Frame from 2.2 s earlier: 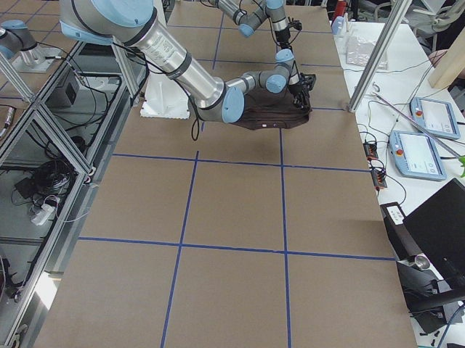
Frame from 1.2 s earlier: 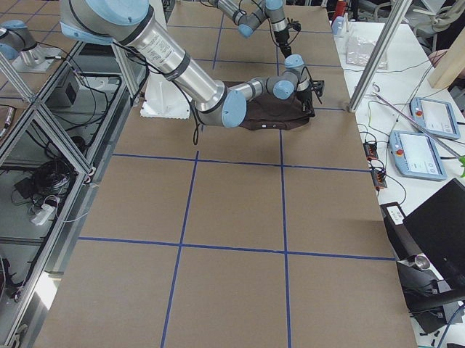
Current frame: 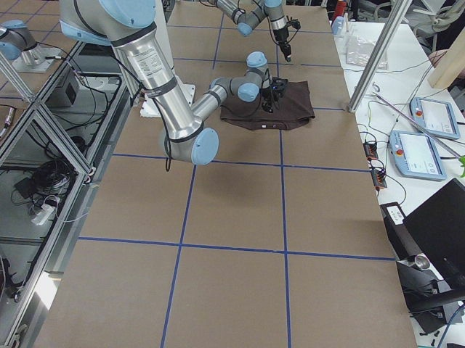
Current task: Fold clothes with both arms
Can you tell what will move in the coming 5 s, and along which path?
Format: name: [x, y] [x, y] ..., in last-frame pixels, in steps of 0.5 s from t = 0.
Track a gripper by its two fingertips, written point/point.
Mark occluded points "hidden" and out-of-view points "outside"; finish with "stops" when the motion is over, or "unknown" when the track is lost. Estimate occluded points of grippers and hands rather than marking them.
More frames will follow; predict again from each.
robot's left gripper: [287, 60]/[289, 61] [286, 59]/[288, 61] [286, 59]/[288, 61] [286, 59]/[288, 61] [285, 59]/[287, 60] [285, 59]/[287, 60] [285, 58]/[287, 60] [284, 57]/[286, 59] [282, 58]/[284, 60] [256, 70]/[259, 71] [226, 79]/[230, 81]
robot's right gripper: [274, 102]/[270, 112] [244, 105]/[237, 114] [234, 110]/[227, 118] [230, 113]/[223, 120] [227, 114]/[221, 120] [230, 116]/[223, 122] [230, 117]/[224, 122] [227, 118]/[227, 118] [228, 116]/[228, 116] [226, 111]/[226, 111] [225, 110]/[225, 110]

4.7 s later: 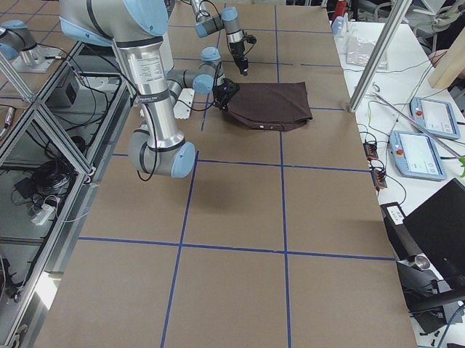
dark brown shirt: [266, 104] [265, 105] [264, 105] [264, 105] [263, 104] [261, 104] [254, 104] [248, 105] [252, 107] [257, 108] [259, 109]
robot's left gripper: [243, 74]/[246, 76] [222, 81]/[225, 83] [219, 82]/[222, 84] [219, 83]/[222, 85] [220, 84]/[221, 85] [220, 78]/[221, 78] [214, 61]/[215, 61] [228, 60]/[228, 60] [248, 62]/[248, 62] [266, 73]/[266, 73] [288, 74]/[292, 76]
robot's right gripper: [226, 110]/[226, 111] [225, 110]/[225, 110] [225, 110]/[225, 111] [225, 111]/[225, 111] [225, 111]/[225, 111] [224, 108]/[223, 109] [210, 96]/[210, 96] [221, 95]/[221, 95] [243, 101]/[243, 101] [269, 110]/[269, 110] [302, 110]/[298, 116]

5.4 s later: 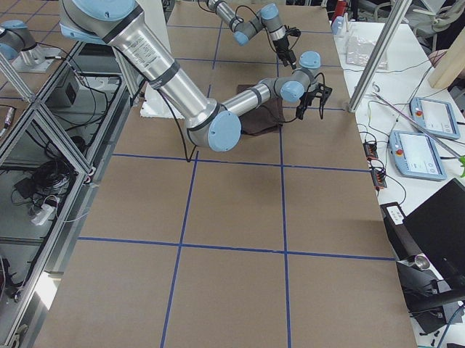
robot's left gripper: [286, 65]/[294, 68] [288, 38]/[288, 44] outside/[290, 6] outside outside outside outside outside outside outside outside
robot's right gripper: [308, 107]/[300, 120] [304, 147]/[302, 163] [288, 177]/[289, 199] [265, 191]/[267, 214] [262, 195]/[264, 218] [261, 198]/[263, 220] [261, 200]/[262, 223] [262, 199]/[263, 222] [264, 196]/[266, 219] [265, 195]/[268, 218] [270, 194]/[274, 217]

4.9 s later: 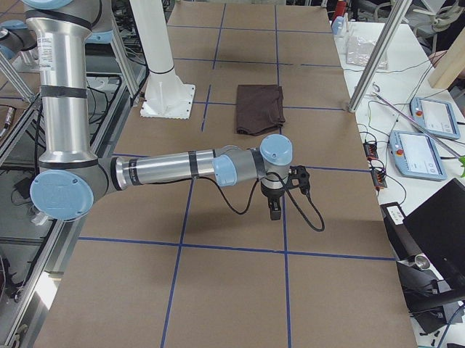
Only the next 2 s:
robot's right gripper: [270, 194]/[274, 217] [265, 200]/[268, 223] [261, 200]/[264, 223] [256, 198]/[259, 221] [255, 197]/[257, 221]

